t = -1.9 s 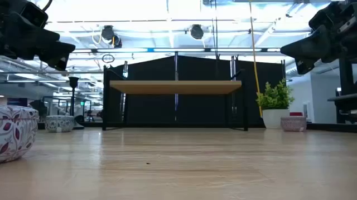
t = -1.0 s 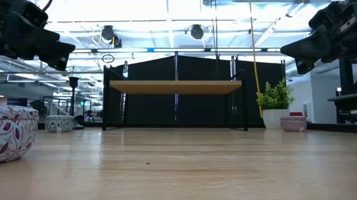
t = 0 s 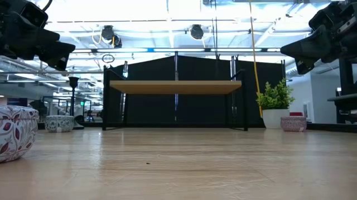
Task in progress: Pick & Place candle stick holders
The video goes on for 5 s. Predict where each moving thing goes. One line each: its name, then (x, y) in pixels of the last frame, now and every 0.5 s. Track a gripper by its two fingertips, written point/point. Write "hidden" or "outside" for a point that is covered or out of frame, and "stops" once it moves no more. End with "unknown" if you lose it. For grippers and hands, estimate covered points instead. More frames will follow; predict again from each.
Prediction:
robot's left gripper: (74, 48)/(59, 39) (74, 48)/(59, 39) (74, 48)/(59, 39) outside (91, 9)/outside (89, 41)/(92, 34) (86, 60)/(89, 55) (69, 77)/(75, 77) (68, 87)/(75, 89) (57, 92)/(69, 99) (57, 91)/(68, 100)
robot's right gripper: (281, 63)/(281, 63) (281, 63)/(281, 63) (281, 63)/(281, 63) (281, 60)/(281, 60) (279, 46)/(279, 46) stops

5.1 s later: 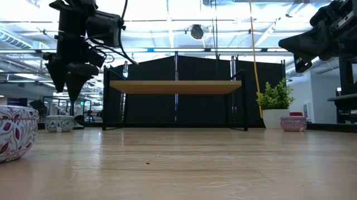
robot's left gripper: (56, 91)/(68, 100) (57, 90)/(68, 100) (59, 88)/(73, 99) (53, 97)/(69, 106) (46, 110)/(62, 119) (52, 108)/(66, 118) (41, 117)/(56, 127) (44, 122)/(59, 132) (45, 123)/(59, 131) (45, 123)/(58, 131) (43, 126)/(54, 131)

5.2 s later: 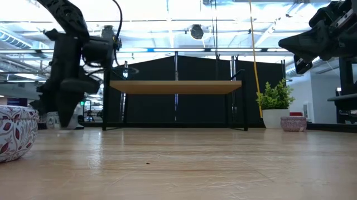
blue and white patterned candle tin: (61, 121) (90, 91) (130, 113) (196, 119) (245, 123) (269, 127) stops
robot's left gripper: (49, 124)/(59, 126) (82, 99)/(88, 94) (119, 55)/(126, 43) (136, 57)/(144, 48) (153, 62)/(161, 52) (187, 61)/(195, 47) (207, 52)/(215, 36) (213, 33)/(220, 17) (148, 34)/(151, 19) (94, 28)/(91, 12) (81, 32)/(76, 16)
robot's right gripper: (279, 45)/(279, 45) (279, 45)/(279, 45) (279, 45)/(279, 45) (279, 44)/(279, 44) (280, 29)/(280, 29) (279, 33)/(279, 33) (278, 30)/(278, 30) (281, 18)/(281, 18) (269, 20)/(269, 20) (256, 33)/(256, 33) (270, 50)/(270, 50)

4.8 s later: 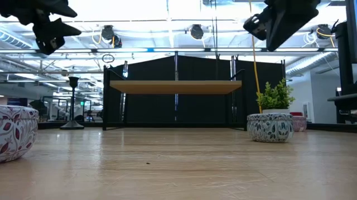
blue and white patterned candle tin: (270, 128) (270, 128) (270, 128) (270, 128) (270, 128) (272, 128) (271, 128) (272, 128) (262, 106) (229, 60) (210, 48)
robot's right gripper: (267, 43)/(267, 43) (272, 56)/(268, 60) (276, 62)/(259, 78) (264, 76)/(254, 94) (260, 88)/(251, 106) (269, 112)/(258, 122) (265, 116)/(254, 123) (270, 119)/(260, 124) (263, 104)/(253, 111) (223, 45)/(219, 57) (205, 44)/(208, 47)

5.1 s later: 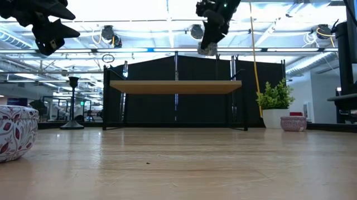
blue and white patterned candle tin: (208, 49) (210, 68) (215, 78) (215, 80) stops
robot's left gripper: (80, 34)/(75, 19) (80, 34)/(75, 19) (80, 34)/(75, 19) (80, 34)/(75, 19) (80, 34)/(75, 19) (80, 33)/(75, 18) (80, 33)/(75, 17) (80, 31)/(76, 15) (84, 23)/(78, 6) stops
robot's right gripper: (204, 48)/(208, 51) (205, 67)/(212, 69) (212, 80)/(218, 81) (210, 79)/(217, 80) (210, 78)/(218, 78) (217, 43)/(225, 47) (262, 19)/(274, 28) (288, 29)/(301, 38) (304, 65)/(318, 72) (299, 87)/(315, 90) (287, 88)/(304, 92)

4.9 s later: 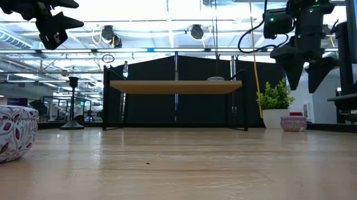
robot's right gripper: (291, 88)/(309, 92) (281, 89)/(299, 92) (278, 88)/(298, 92) (284, 106)/(308, 107) (273, 105)/(299, 111) (274, 114)/(301, 119) (276, 119)/(303, 124) (278, 120)/(304, 123) (280, 127)/(307, 129) (277, 128)/(304, 130) (281, 128)/(301, 129)

